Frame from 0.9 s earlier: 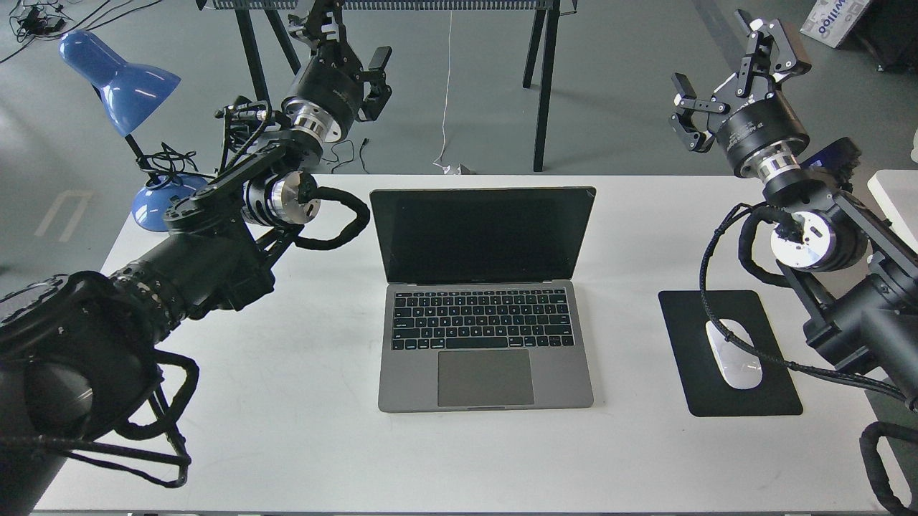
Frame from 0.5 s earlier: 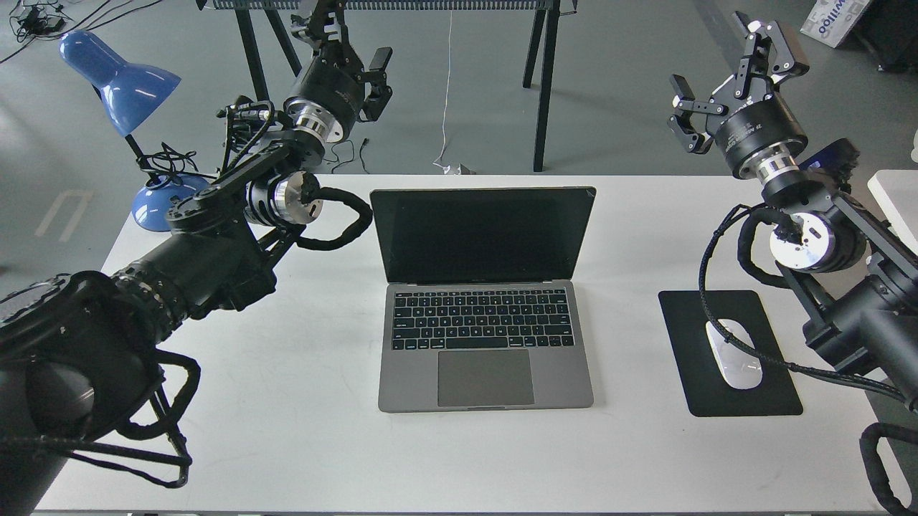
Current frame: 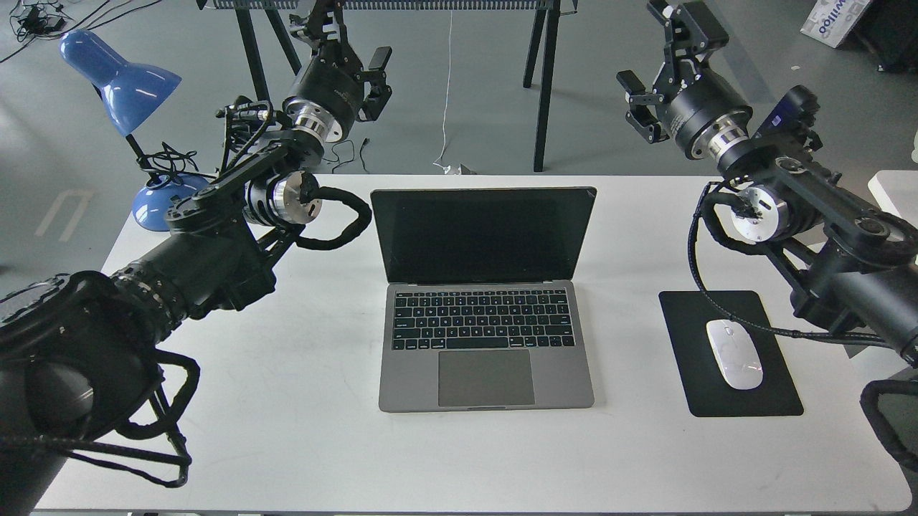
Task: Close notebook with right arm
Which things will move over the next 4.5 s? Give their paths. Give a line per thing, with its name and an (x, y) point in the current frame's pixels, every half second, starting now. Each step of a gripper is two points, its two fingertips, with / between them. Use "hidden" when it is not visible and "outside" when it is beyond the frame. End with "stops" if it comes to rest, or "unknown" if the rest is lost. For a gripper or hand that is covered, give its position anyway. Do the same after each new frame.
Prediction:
grey laptop: (485, 298) (485, 298) (485, 298) (485, 301) (485, 315) (485, 331) (486, 345) stops
robot's right gripper: (642, 7)/(620, 72) (564, 23)/(584, 73) (545, 36)/(564, 87) (487, 76)/(508, 125) (470, 102)/(492, 149) (444, 178)/(471, 220) (470, 276)/(495, 315) (481, 326)/(509, 364) (490, 329)/(517, 366) (515, 91)/(514, 150)

